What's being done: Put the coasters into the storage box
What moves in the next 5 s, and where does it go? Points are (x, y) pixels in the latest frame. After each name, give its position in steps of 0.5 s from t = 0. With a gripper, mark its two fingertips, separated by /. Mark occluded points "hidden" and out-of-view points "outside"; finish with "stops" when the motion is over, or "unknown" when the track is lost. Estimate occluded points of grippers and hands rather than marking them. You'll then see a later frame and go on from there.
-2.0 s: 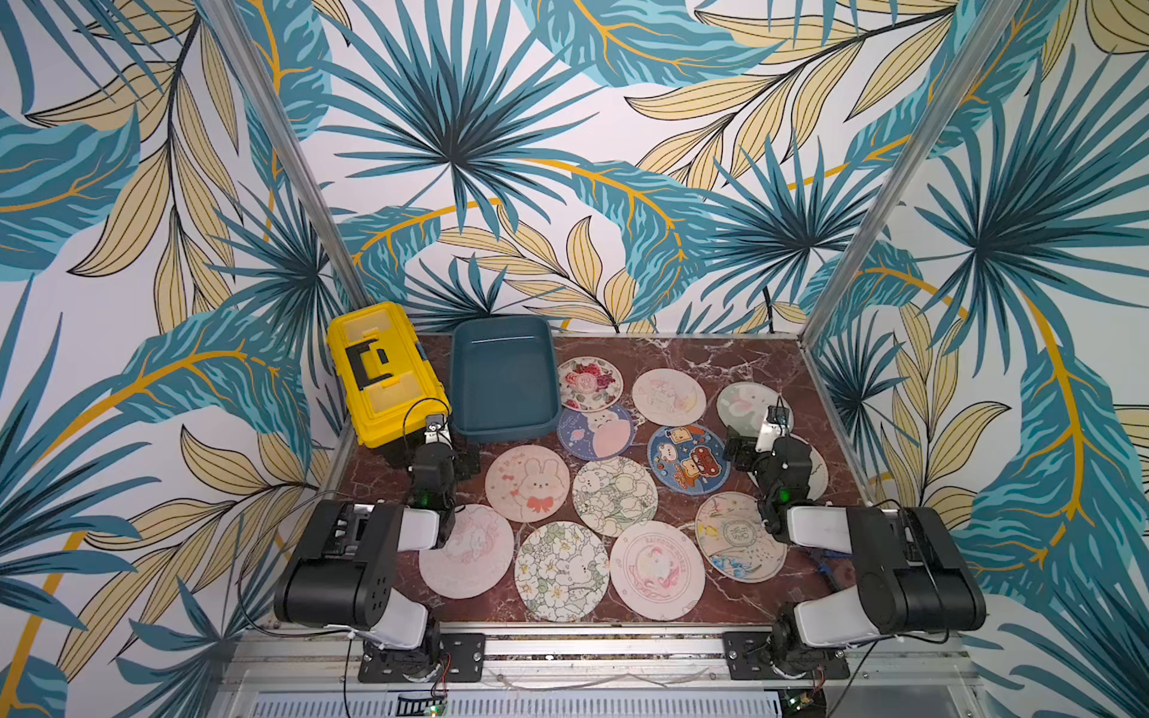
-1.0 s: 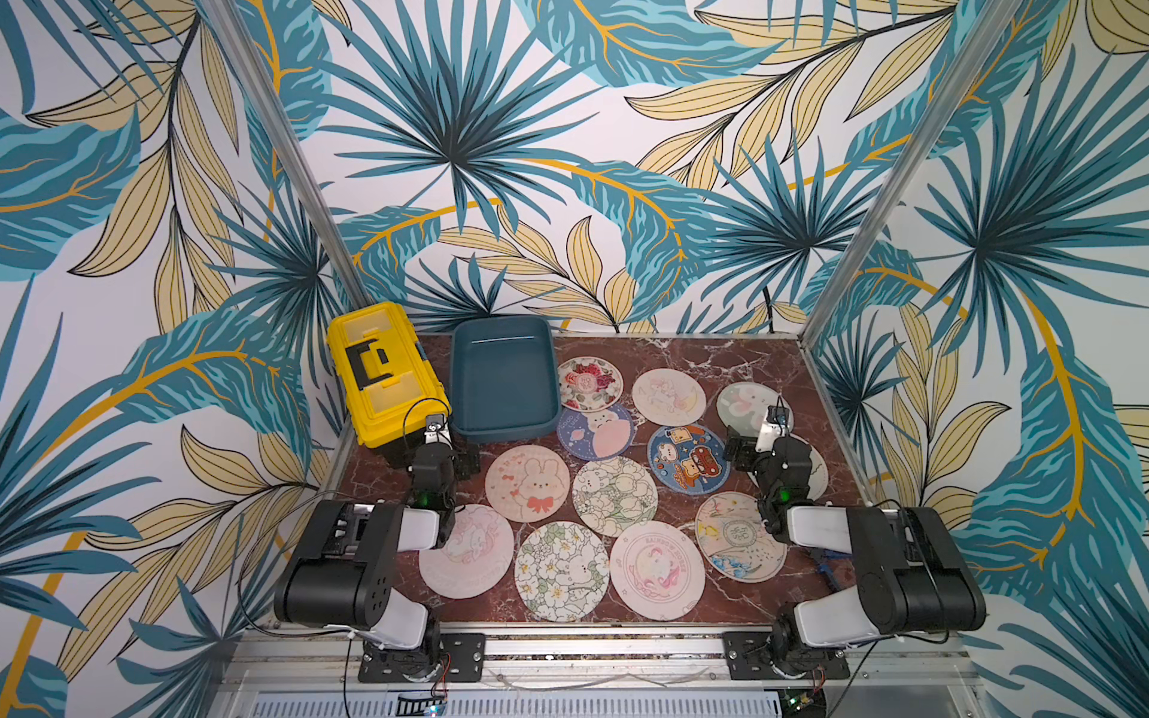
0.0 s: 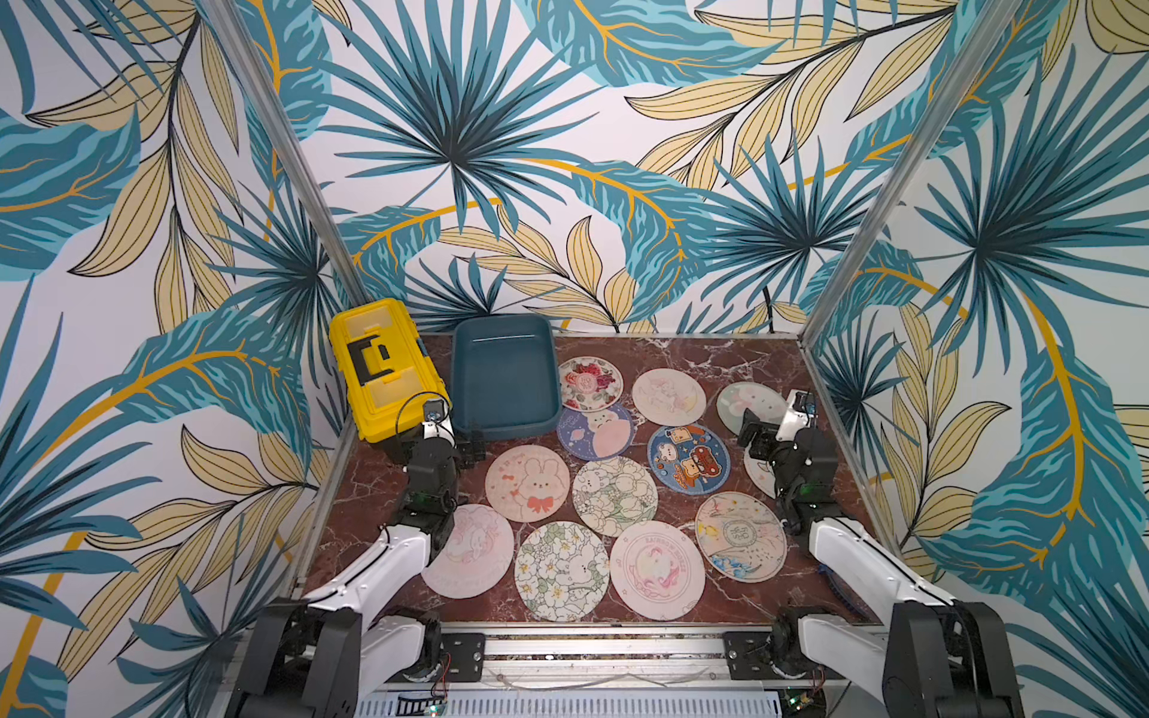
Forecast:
left gripper: (402, 442)/(478, 443) (422, 441)/(493, 443) (470, 452)/(530, 460) (489, 459)/(542, 472) (494, 464)/(541, 479) (494, 465)/(539, 481) (494, 465)/(539, 481) (494, 465)/(539, 481) (494, 465)/(539, 481) (490, 465)/(537, 481) (469, 454)/(530, 463)
right gripper: (743, 420)/(743, 442) (721, 413)/(728, 432) (658, 419)/(664, 436) (599, 438)/(606, 454) (568, 449)/(577, 464) (557, 454)/(564, 468) (553, 458)/(560, 470) (551, 463)/(557, 474) (549, 470)/(555, 476) (551, 470)/(555, 474) (557, 454)/(560, 458)

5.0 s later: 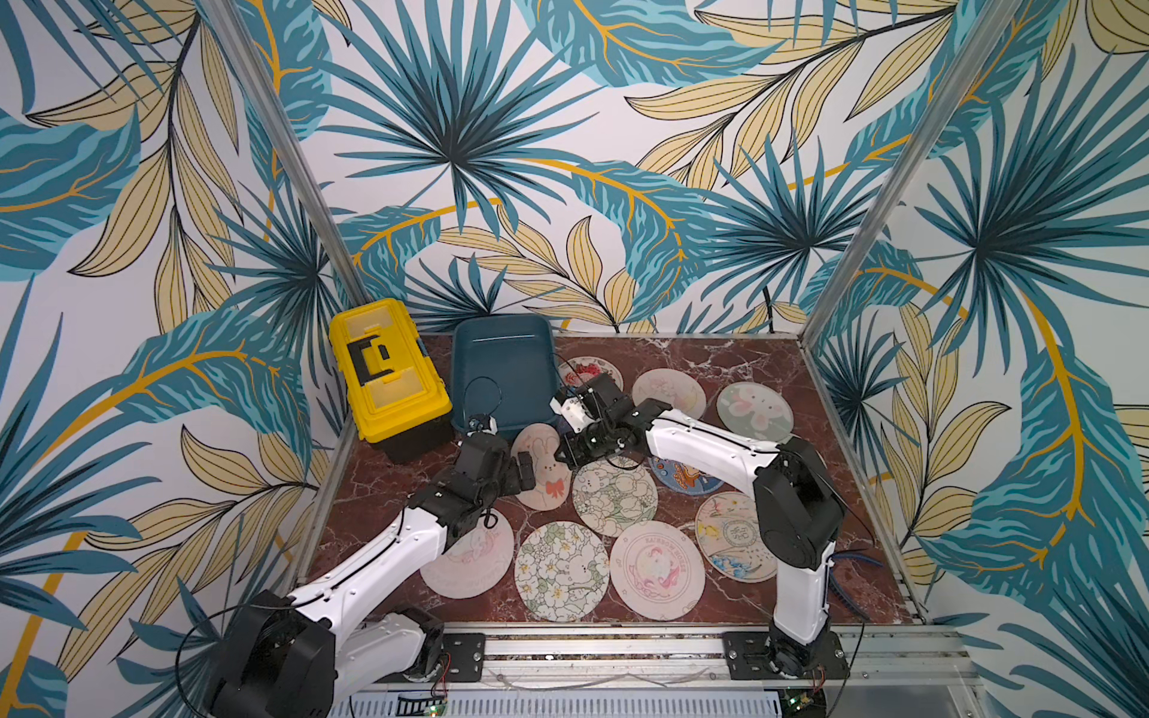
peach bunny coaster: (540, 467) (544, 438) (522, 393) (504, 382) (511, 389) (518, 390) stops
left gripper: (469, 454)/(530, 463) (451, 447)/(521, 454) (434, 436)/(512, 440) (431, 429)/(515, 431) (432, 429)/(516, 430) (435, 428)/(518, 430) (439, 438)/(516, 441) (445, 454)/(509, 461) (453, 472)/(506, 483) (475, 496)/(512, 508) (485, 512)/(517, 521)
right gripper: (557, 454)/(560, 458) (553, 429)/(557, 433) (533, 391)/(537, 395) (513, 383)/(516, 386) (513, 390)/(518, 396) (528, 384)/(535, 400) (530, 384)/(538, 404) (535, 386)/(543, 407) (541, 393)/(550, 414) (555, 420)/(565, 440) (557, 425)/(567, 445)

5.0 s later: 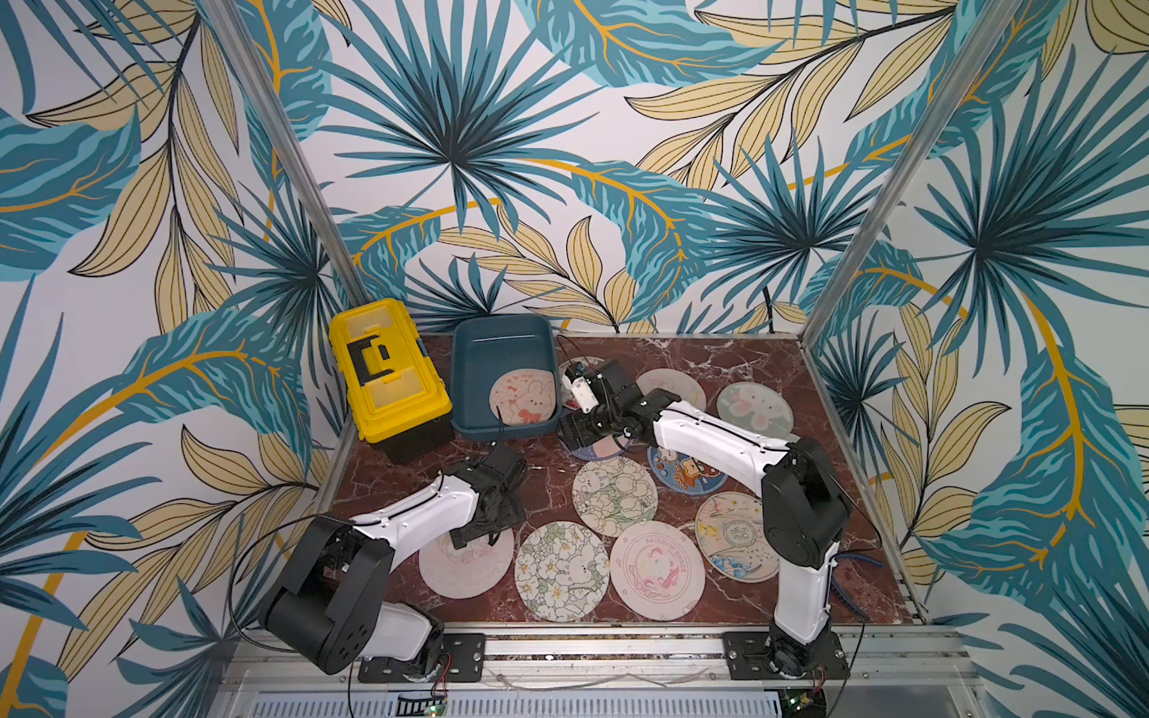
pale pink coaster: (467, 551) (467, 551) (463, 551) (475, 534) (497, 495) (509, 444) (514, 409) (517, 387) (518, 382) (516, 386) (514, 391)
left gripper: (485, 512)/(517, 521) (492, 515)/(512, 521) (497, 515)/(505, 519) (503, 499)/(510, 503) (513, 464)/(520, 468) (521, 418)/(529, 421) (527, 388)/(534, 392) (531, 371)/(539, 375) (526, 365)/(540, 369) (514, 366)/(540, 371) (502, 367)/(540, 373)
right gripper: (557, 425)/(567, 445) (557, 425)/(567, 445) (557, 425)/(567, 445) (561, 426)/(572, 446) (573, 428)/(583, 448) (585, 429)/(593, 449) (590, 430)/(598, 450) (593, 432)/(600, 452) (591, 429)/(599, 448) (587, 422)/(594, 442) (582, 415)/(589, 435)

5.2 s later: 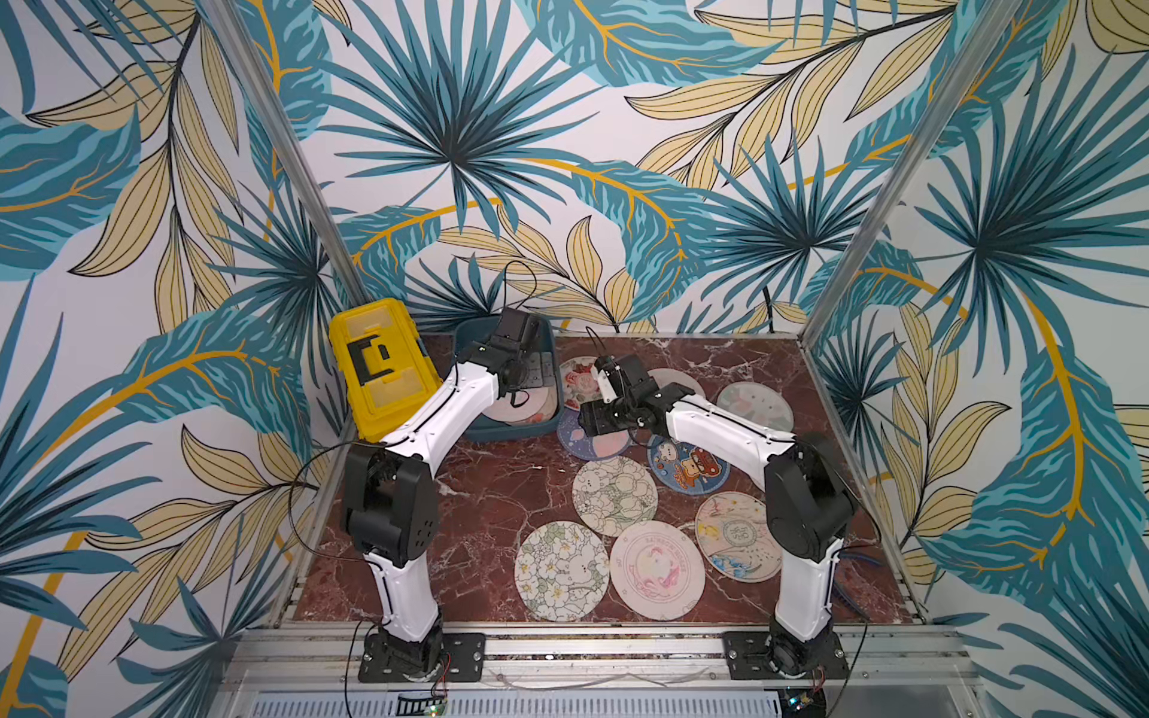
peach bunny coaster: (522, 397) (522, 397) (522, 397) (522, 397) (519, 408) (519, 427) (515, 450) (513, 465) stops
pale pink coaster: (513, 393) (513, 393) (513, 393) (513, 393) (510, 406) (508, 424) (503, 446) (502, 460) stops
teal storage box: (505, 377) (505, 377) (505, 377) (505, 377) (496, 392) (497, 410) (495, 430) (495, 444) stops
left gripper: (497, 368)/(540, 373) (494, 389)/(542, 396) (490, 395)/(538, 402) (485, 397)/(534, 404) (483, 397)/(532, 404) (482, 397)/(529, 404) (481, 397)/(528, 404) (481, 397)/(528, 404) (490, 396)/(536, 403) (526, 395)/(568, 402) (573, 402)/(610, 409)
right gripper: (580, 413)/(587, 433) (562, 402)/(568, 422) (558, 400)/(563, 418) (557, 400)/(562, 415) (558, 408)/(563, 416) (564, 425)/(569, 432) (560, 450)/(566, 457) (550, 475)/(558, 483) (559, 467)/(569, 481) (590, 442)/(598, 460) (624, 422)/(629, 439)

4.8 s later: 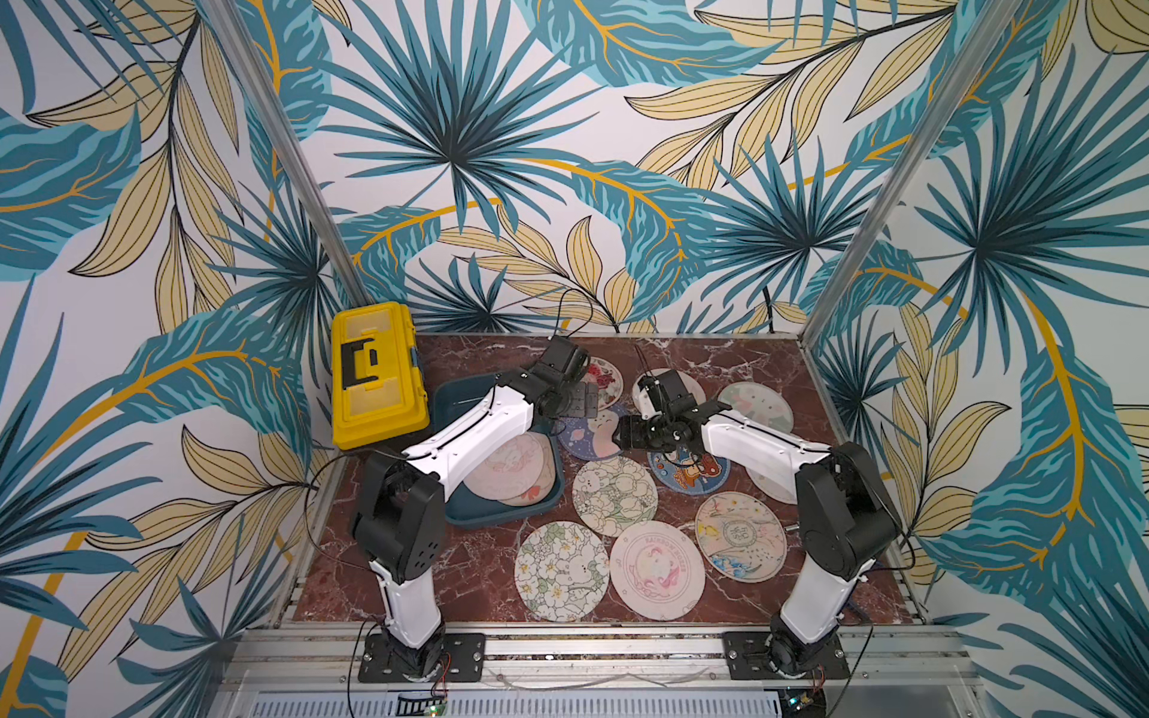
purple and pink coaster: (596, 429) (596, 429) (596, 429) (596, 429) (596, 429) (596, 429) (596, 429) (600, 430) (610, 431) (622, 426) (629, 418)
left gripper: (557, 395)/(596, 402) (592, 411)/(627, 416) (594, 424)/(623, 428) (594, 430)/(621, 434) (594, 433)/(619, 436) (595, 432)/(621, 435) (596, 431)/(623, 435) (601, 429)/(628, 434) (612, 436)/(639, 448) (627, 443)/(653, 460) (624, 442)/(654, 462)
right gripper: (614, 427)/(619, 445) (636, 416)/(639, 433) (628, 411)/(634, 425) (625, 412)/(631, 424) (623, 413)/(628, 424) (625, 414)/(629, 423) (626, 416)/(630, 422) (632, 416)/(635, 422) (638, 415)/(642, 421) (646, 412)/(649, 418) (648, 409)/(652, 415)

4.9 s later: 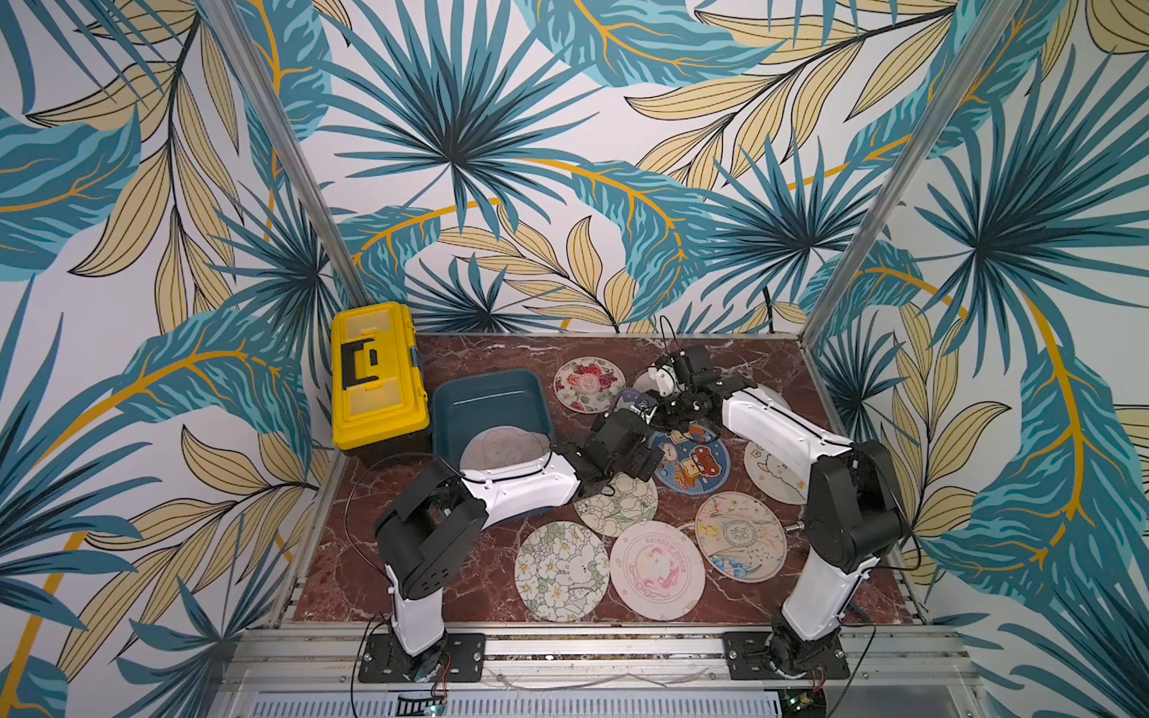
purple and pink coaster: (630, 420) (626, 411) (582, 399) (528, 441) (512, 455) (507, 461) stops
left gripper: (628, 443)/(657, 463) (605, 438)/(641, 458) (528, 420)/(583, 425) (484, 425)/(550, 430) (478, 427)/(546, 432) (479, 429)/(547, 434) (483, 429)/(551, 434) (497, 430)/(560, 438) (536, 438)/(589, 451) (575, 446)/(618, 464) (598, 470)/(629, 490)
right gripper: (650, 411)/(653, 416) (643, 402)/(646, 407) (589, 391)/(592, 397) (532, 415)/(535, 420) (523, 435)/(528, 440) (526, 433)/(535, 445) (530, 429)/(539, 445) (542, 419)/(551, 437) (583, 428)/(590, 446) (624, 437)/(629, 455) (638, 456)/(644, 473)

